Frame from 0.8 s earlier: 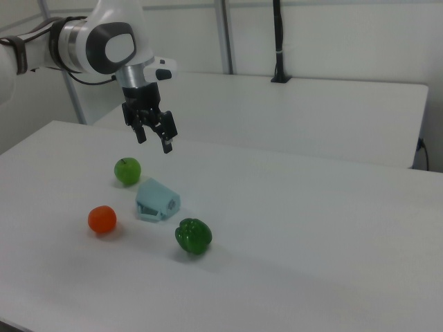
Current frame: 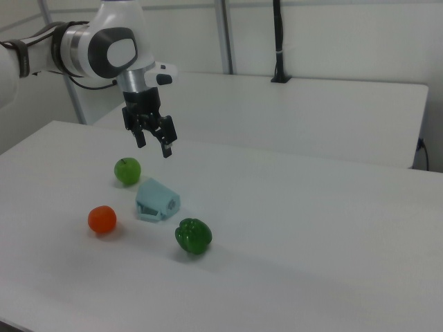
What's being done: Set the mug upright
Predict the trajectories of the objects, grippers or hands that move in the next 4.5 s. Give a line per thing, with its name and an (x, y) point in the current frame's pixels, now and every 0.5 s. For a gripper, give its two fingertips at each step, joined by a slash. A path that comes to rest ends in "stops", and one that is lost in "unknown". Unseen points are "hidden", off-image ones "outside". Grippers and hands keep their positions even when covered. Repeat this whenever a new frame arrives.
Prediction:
light blue mug: (157, 200) (157, 200) (159, 200) (162, 200) (165, 201) (158, 191) (150, 180) (154, 179) (155, 184) (155, 189)
gripper: (168, 156)/(144, 148) (156, 162)/(131, 165) (152, 173)/(132, 182) (159, 177)/(142, 189) (163, 183)/(156, 188) (161, 181)/(158, 183) (162, 167)/(162, 167) (168, 169)/(166, 169) (177, 174)/(161, 169) (175, 164)/(150, 156)

